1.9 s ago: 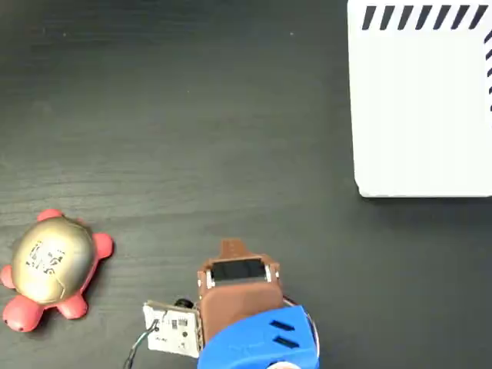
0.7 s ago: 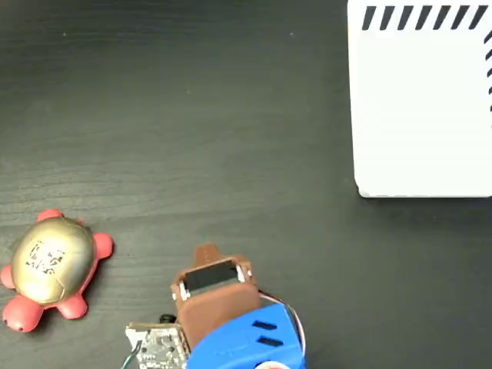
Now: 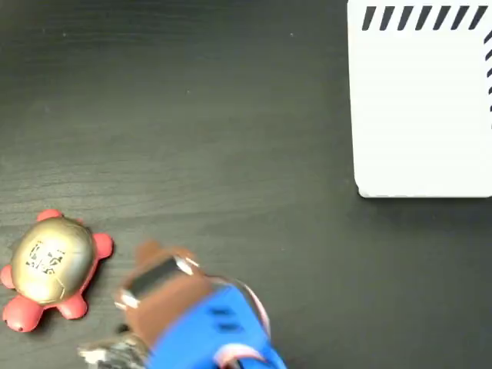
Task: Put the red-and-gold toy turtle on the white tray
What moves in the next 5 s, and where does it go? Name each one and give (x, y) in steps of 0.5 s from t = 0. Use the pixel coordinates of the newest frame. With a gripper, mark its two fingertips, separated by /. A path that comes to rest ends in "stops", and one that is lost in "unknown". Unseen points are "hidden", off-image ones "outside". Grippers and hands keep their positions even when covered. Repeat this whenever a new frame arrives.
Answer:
red-and-gold toy turtle: (55, 267) (55, 267) (55, 267) (55, 267) (55, 267) (56, 267) (56, 267) (57, 267) (60, 267) (62, 268) (56, 246)
robot gripper: (148, 244)/(152, 251) (110, 238)/(123, 264) (72, 233)/(93, 276) (42, 228)/(70, 287) (40, 221)/(69, 294) (43, 222)/(69, 296) (46, 223)/(69, 298) (49, 224)/(69, 300) (53, 230)/(69, 298) (55, 233)/(70, 296) (48, 211)/(65, 276)

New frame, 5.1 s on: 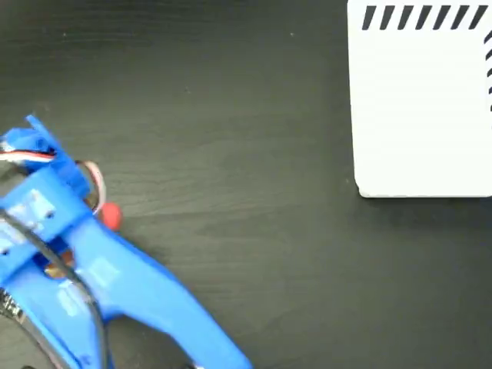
red-and-gold toy turtle: (54, 239) (147, 140) (371, 42) (435, 91) (457, 83) (463, 84) (461, 68) (460, 63) stops
robot gripper: (46, 203)/(63, 269) (149, 103)/(148, 172) (387, 9)/(361, 75) (459, 60)/(424, 119) (480, 52)/(444, 110) (486, 54)/(451, 112) (487, 35)/(444, 112) (482, 20)/(436, 99) (479, 7)/(440, 60) (415, 61)/(389, 93) (310, 160)/(298, 179)

